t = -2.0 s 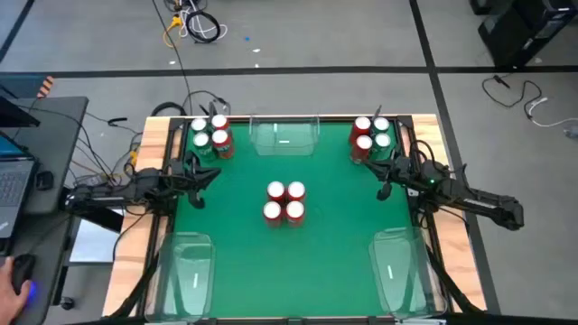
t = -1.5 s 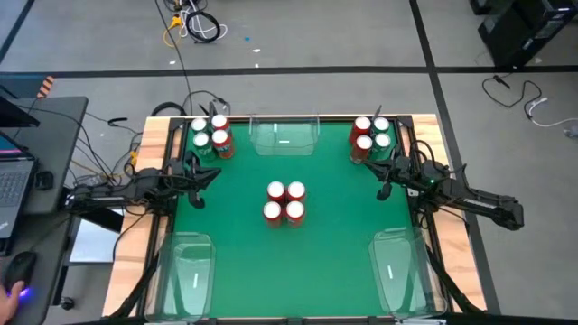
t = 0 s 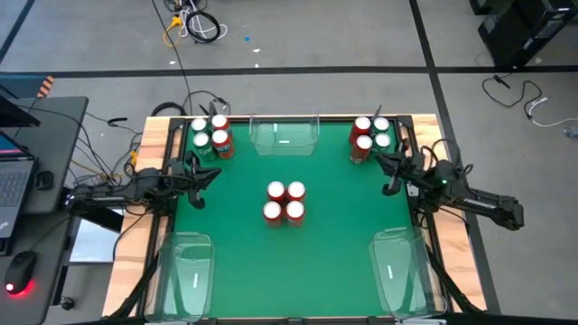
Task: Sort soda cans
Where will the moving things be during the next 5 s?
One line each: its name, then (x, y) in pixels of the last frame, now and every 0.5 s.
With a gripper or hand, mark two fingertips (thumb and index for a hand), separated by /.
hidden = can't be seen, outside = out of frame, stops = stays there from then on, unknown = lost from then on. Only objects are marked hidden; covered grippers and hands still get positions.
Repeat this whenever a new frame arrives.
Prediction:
red soda can: (361, 149) (361, 149) (361, 149) (361, 149) (361, 149) (361, 149) (360, 149) (359, 150) (351, 153) (324, 128) (304, 113)
robot's right gripper: (374, 151)/(374, 151) (382, 142)/(382, 142) (367, 132)/(369, 129) (352, 132)/(357, 126) (351, 149)/(357, 141) (352, 149)/(362, 139) (355, 148)/(367, 134) (356, 158)/(366, 144) (349, 161)/(356, 149) (327, 131)/(335, 116) (303, 118)/(308, 103)

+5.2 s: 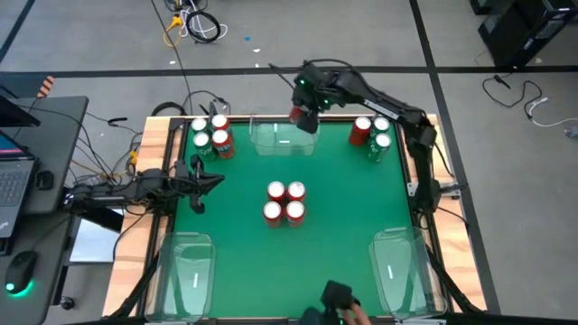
red soda can: (299, 112) (304, 121) (304, 125) stops
red soda can: (359, 131) (359, 131) (359, 131) (359, 131) (359, 131) (359, 131) (359, 131) (356, 129) (347, 125) (339, 120) (330, 124)
hand on the right: (342, 313)/(353, 304) (344, 303)/(352, 285) (341, 302)/(350, 284) (340, 303)/(349, 285) (344, 303)/(354, 285) (365, 311)/(378, 298) (391, 316)/(404, 303) (407, 320)/(420, 306) outside outside outside
robot's right gripper: (303, 117)/(308, 103) (307, 122)/(313, 110) (306, 124)/(312, 112) (304, 124)/(311, 111) (306, 122)/(314, 106) (325, 120)/(332, 104) (349, 130)/(358, 115) (356, 134)/(365, 119) (358, 136)/(365, 125) (346, 126)/(353, 113) (321, 127)/(326, 112)

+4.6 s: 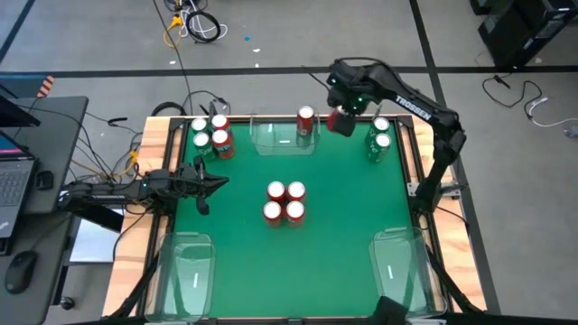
red soda can: (337, 119) (329, 126) (321, 132) (314, 137) (313, 137) (316, 140) (316, 143) (316, 144) (315, 144) (315, 143) (311, 144)
robot's right gripper: (340, 123)/(346, 109) (319, 128)/(324, 114) (316, 136)/(320, 121) (322, 141)/(326, 127) (319, 141)/(325, 128) (316, 143)/(327, 135) (313, 143)/(326, 139) (312, 143)/(326, 139) (311, 143)/(325, 138) (311, 141)/(324, 135) (307, 141)/(317, 129)

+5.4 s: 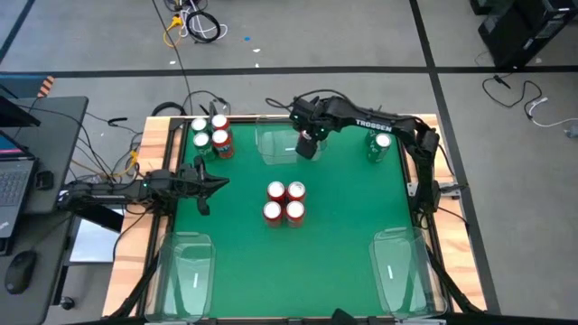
robot's left gripper: (229, 180)/(229, 181) (229, 181)/(229, 182) (229, 181)/(230, 182) (229, 181)/(229, 182) (229, 181)/(229, 182) (229, 181)/(229, 182) (229, 181)/(229, 182) (229, 181)/(229, 182) (229, 180)/(229, 181) (228, 176)/(228, 177) (230, 163)/(230, 164)
robot's right gripper: (307, 145)/(316, 132) (311, 151)/(320, 138) (310, 150)/(321, 134) (315, 150)/(326, 131) (279, 157)/(288, 142) (257, 162)/(264, 147) (267, 172)/(271, 158) (283, 182)/(283, 182) (290, 177)/(290, 177) (298, 173)/(298, 173) (300, 168)/(300, 168)

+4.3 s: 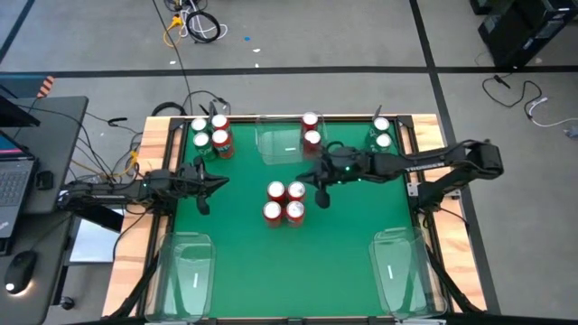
robot's left gripper: (229, 179)/(229, 180) (230, 168)/(230, 169) (220, 150)/(221, 151) (199, 147)/(200, 148) (197, 146)/(199, 148) (195, 141)/(203, 150) (190, 140)/(198, 150) (192, 141)/(201, 149) (192, 140)/(202, 146) (196, 123)/(204, 129) (202, 131)/(207, 136)

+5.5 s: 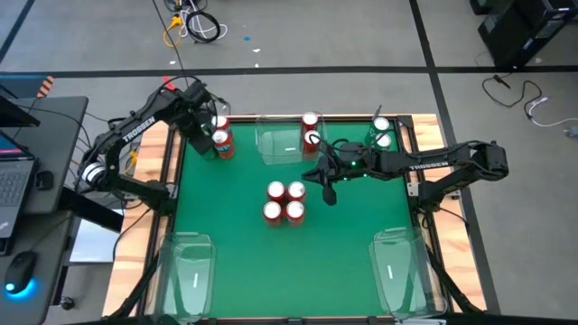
robot's left gripper: (196, 139)/(198, 141) (196, 138)/(200, 141) (194, 139)/(204, 147) (193, 135)/(203, 143) (194, 135)/(205, 143) (195, 135)/(205, 143) (191, 143)/(200, 152) (200, 127)/(204, 131) (198, 141)/(198, 141) stops

